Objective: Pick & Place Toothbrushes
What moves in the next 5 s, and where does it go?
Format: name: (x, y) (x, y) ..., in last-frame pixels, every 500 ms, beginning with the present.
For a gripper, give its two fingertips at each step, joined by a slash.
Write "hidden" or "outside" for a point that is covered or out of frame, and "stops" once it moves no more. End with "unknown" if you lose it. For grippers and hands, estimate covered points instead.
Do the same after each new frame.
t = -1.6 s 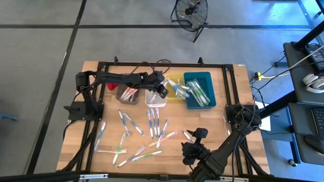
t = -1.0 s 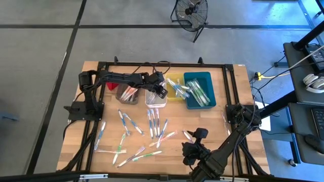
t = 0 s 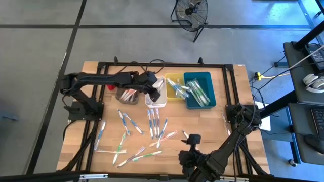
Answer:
blue wrapped toothbrush: (133, 124) hidden hidden hidden hidden hidden hidden hidden hidden (158, 143) (159, 149)
robot's left gripper: (155, 90)/(159, 93) (148, 107)/(150, 112) (136, 125)/(134, 130) (136, 128)/(134, 132) (137, 126)/(135, 131) (138, 126)/(135, 131) (136, 128)/(135, 130) (137, 118)/(136, 118) (150, 125)/(150, 126) (162, 146)/(162, 147) (159, 150)/(159, 151)
robot's right gripper: (179, 153)/(182, 140) (178, 154)/(180, 142) (178, 154)/(180, 142) (178, 154)/(179, 143) (177, 154)/(179, 143) (177, 153)/(179, 143) (176, 153)/(177, 143) (175, 154)/(176, 144) (175, 153)/(176, 144) (161, 149)/(163, 141) (159, 149)/(160, 142)

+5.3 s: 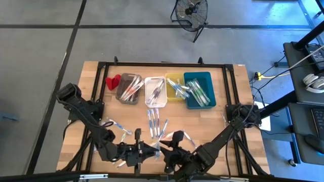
blue wrapped toothbrush: (157, 150) (157, 152) (157, 154) (161, 149) (171, 136) (173, 115) (179, 92) (179, 90) stops
robot's left gripper: (159, 152)/(159, 153) (160, 154)/(160, 155) (159, 155)/(159, 155) (160, 154)/(159, 157) (155, 135)/(157, 142) (150, 140)/(151, 147) (147, 142)/(148, 149) (142, 142)/(143, 148) stops
robot's right gripper: (158, 145)/(160, 140) (153, 149)/(153, 145) (154, 148)/(154, 146) (154, 149)/(155, 148) (172, 137)/(172, 137) (180, 113)/(180, 112) (183, 99)/(183, 98) (182, 94)/(182, 94) (174, 89)/(175, 88) (176, 90)/(176, 90) (178, 91)/(178, 91)

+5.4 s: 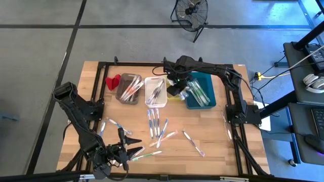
robot's left gripper: (142, 141)/(143, 147) (142, 141)/(142, 147) (142, 142)/(142, 148) (142, 142)/(142, 148) (142, 142)/(142, 148) (142, 142)/(142, 148) (141, 144)/(141, 150) (140, 148)/(140, 155) (133, 155)/(132, 161) (131, 156)/(131, 162) (121, 136)/(121, 141)
robot's right gripper: (179, 94)/(179, 93) (181, 97)/(181, 96) (181, 99)/(181, 99) (182, 98)/(182, 98) (178, 96)/(180, 94) (177, 87)/(180, 85) (171, 100)/(172, 98) (175, 129)/(175, 124) (185, 148)/(185, 139) (182, 153)/(182, 144) (180, 152)/(180, 144)

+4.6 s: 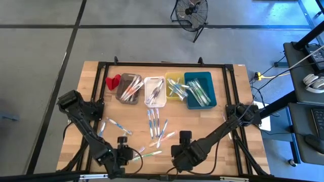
blue wrapped toothbrush: (119, 126) (119, 126) (119, 126) (119, 126) (119, 126) (120, 126) (120, 126) hidden hidden (153, 153) (155, 152)
blue wrapped toothbrush: (100, 135) (100, 135) (100, 135) (100, 135) (100, 135) (100, 137) (98, 144) stops
robot's left gripper: (131, 153)/(131, 158) (120, 135)/(120, 140) (122, 128)/(120, 133) (120, 123)/(118, 127) (118, 124)/(116, 129) (117, 123)/(115, 127) (117, 124)/(117, 124) (127, 116)/(127, 117) (144, 144)/(144, 144) (154, 155)/(154, 156) (159, 152)/(159, 153)
robot's right gripper: (181, 153)/(181, 144) (180, 152)/(180, 145) (178, 152)/(178, 145) (177, 153)/(177, 147) (176, 152)/(176, 147) (175, 152)/(175, 147) (175, 151)/(175, 148) (173, 151)/(173, 147) (168, 156)/(167, 150) (166, 154)/(165, 149) (165, 153)/(164, 150)

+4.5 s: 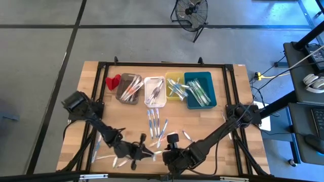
blue wrapped toothbrush: (153, 153) (155, 152) (156, 150) (158, 149) (158, 149) (158, 150) (162, 149) (175, 134) (178, 107) (178, 89) (178, 89)
robot's left gripper: (154, 155)/(154, 156) (159, 152)/(159, 153) (159, 153)/(159, 153) (160, 152)/(160, 153) (161, 152)/(161, 153) (161, 152)/(161, 153) (162, 149)/(161, 153) stops
robot's right gripper: (166, 154)/(165, 149) (165, 153)/(164, 150) (163, 154)/(163, 149) (160, 155)/(159, 150) (157, 156)/(156, 152) (156, 155)/(156, 154) (160, 153)/(160, 152) (171, 136)/(171, 135) (175, 103)/(175, 103) (174, 81)/(175, 80) (177, 89)/(177, 88)

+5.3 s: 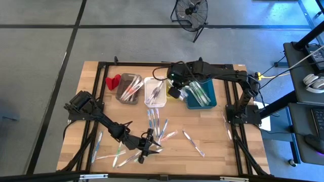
robot's right gripper: (175, 85)/(175, 85) (169, 73)/(169, 73) (166, 74)/(167, 73) (167, 74)/(168, 73) (166, 76)/(167, 73) (166, 79)/(170, 73) (168, 80)/(173, 72) (172, 83)/(178, 74) (174, 85)/(181, 77) (184, 109)/(188, 101) (197, 129)/(200, 120)

